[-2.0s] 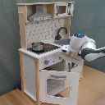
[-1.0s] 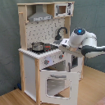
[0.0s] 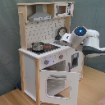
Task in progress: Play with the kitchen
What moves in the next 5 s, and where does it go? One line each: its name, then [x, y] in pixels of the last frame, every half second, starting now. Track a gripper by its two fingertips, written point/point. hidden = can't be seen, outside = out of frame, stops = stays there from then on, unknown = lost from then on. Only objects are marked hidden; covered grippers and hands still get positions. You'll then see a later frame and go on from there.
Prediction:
gripper: [66, 46]/[75, 49] [67, 42]/[76, 46] [68, 40]/[78, 44] [68, 40]/[78, 45] [67, 41]/[77, 45] [65, 46]/[74, 49] [61, 50]/[70, 52] [59, 58]/[67, 58] [61, 68]/[68, 68] [65, 72]/[72, 72] [70, 73]/[76, 74]

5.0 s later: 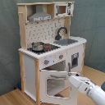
white toy oven door with window: [59, 88] [59, 88] [59, 88] [59, 88] [59, 88] [59, 88] [59, 88] [59, 88] [59, 87] [59, 86] [58, 85]
gripper: [70, 73]/[76, 74] [73, 76]/[79, 78] [75, 77]/[81, 80] [75, 77]/[80, 82] [75, 77]/[79, 83] [76, 76]/[78, 83] [76, 75]/[77, 83] [76, 73]/[76, 82] [75, 70]/[75, 79] [75, 72]/[75, 80] [72, 71]/[73, 80]

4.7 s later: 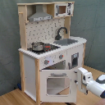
white toy oven door with window: [59, 86] [58, 85] [58, 84] [57, 83] [55, 82] [53, 81] stops
gripper: [75, 72]/[75, 80] [71, 71]/[72, 80] [67, 71]/[69, 80] [63, 71]/[65, 79] [60, 69]/[62, 77] [57, 67]/[60, 75] [58, 67]/[60, 75] [60, 66]/[63, 73] [63, 64]/[65, 72] [65, 63]/[68, 70] [66, 63]/[70, 69]

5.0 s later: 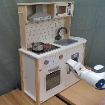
gripper: [66, 63]/[70, 69] [66, 62]/[71, 67] [65, 61]/[71, 64] [64, 61]/[71, 63] [62, 58]/[69, 60] [61, 57]/[68, 59] [63, 57]/[68, 59] [63, 57]/[68, 59] [63, 56]/[68, 59] [62, 56]/[67, 58] [60, 56]/[65, 57]

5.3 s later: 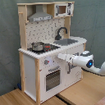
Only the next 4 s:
gripper: [58, 56]/[62, 58] [60, 57]/[60, 57] [60, 57]/[60, 57] [61, 57]/[61, 57] [61, 57]/[61, 57] [61, 57]/[61, 57] [58, 58]/[64, 56] [58, 59]/[64, 57] [59, 61]/[65, 59]

